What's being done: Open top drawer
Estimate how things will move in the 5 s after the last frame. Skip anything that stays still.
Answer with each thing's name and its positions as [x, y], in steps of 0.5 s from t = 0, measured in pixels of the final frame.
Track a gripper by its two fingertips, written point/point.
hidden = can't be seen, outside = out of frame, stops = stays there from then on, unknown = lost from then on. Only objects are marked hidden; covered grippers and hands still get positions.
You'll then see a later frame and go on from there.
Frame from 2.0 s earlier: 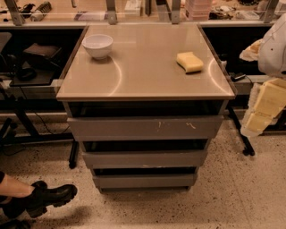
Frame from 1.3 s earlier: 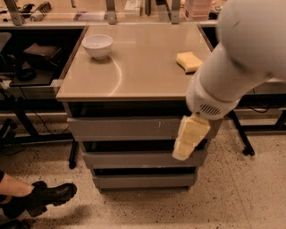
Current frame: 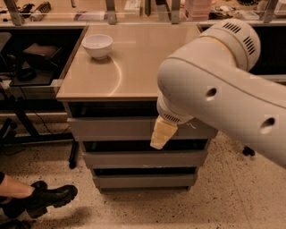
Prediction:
robot gripper with yellow fingers: [172, 83]/[155, 147] [179, 88]/[159, 149] [187, 93]/[163, 152] [186, 90]/[157, 149] [185, 89]/[156, 148] [177, 95]/[151, 152] [168, 101]/[144, 156] [167, 109]/[142, 156] [164, 109]/[139, 152] [161, 108]/[138, 147] [160, 110]/[140, 144]

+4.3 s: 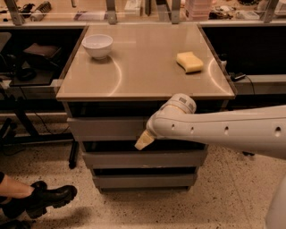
gray top drawer: [146, 122] [146, 122] [146, 122] [146, 122] [146, 123] [146, 125] [146, 131] [146, 132] [147, 133] stops
robot gripper with yellow fingers: [161, 107]/[138, 148] [160, 110]/[140, 145] [157, 115]/[143, 138] [154, 120]/[146, 131] [154, 121]/[146, 131] [154, 122]/[147, 134] [155, 127]/[148, 141] [156, 128]/[149, 143] [156, 130]/[149, 144] [156, 131]/[150, 146] [156, 133]/[150, 147]

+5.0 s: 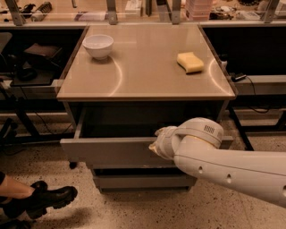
robot gripper with yellow fingers: [156, 133]/[150, 147] [156, 133]/[150, 147] [156, 135]/[150, 148] [155, 136]/[151, 149] [155, 136]/[151, 149] [156, 136]/[149, 152] [158, 135]/[145, 160] [171, 124]/[146, 173] [188, 126]/[155, 173] [184, 129]/[156, 167] [179, 132]/[159, 160]

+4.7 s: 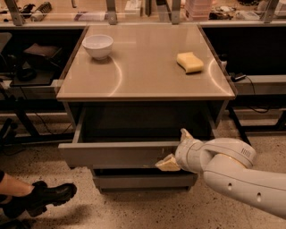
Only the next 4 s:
gray top drawer: [146, 137] [146, 138] [146, 139] [146, 141] stops
robot gripper with yellow fingers: [182, 130]/[156, 165] [178, 133]/[161, 158] [175, 138]/[163, 156] [172, 144]/[163, 158] [169, 149]/[164, 160] [169, 149]/[164, 160] [169, 149]/[164, 160] [173, 145]/[161, 168] [185, 134]/[154, 190]

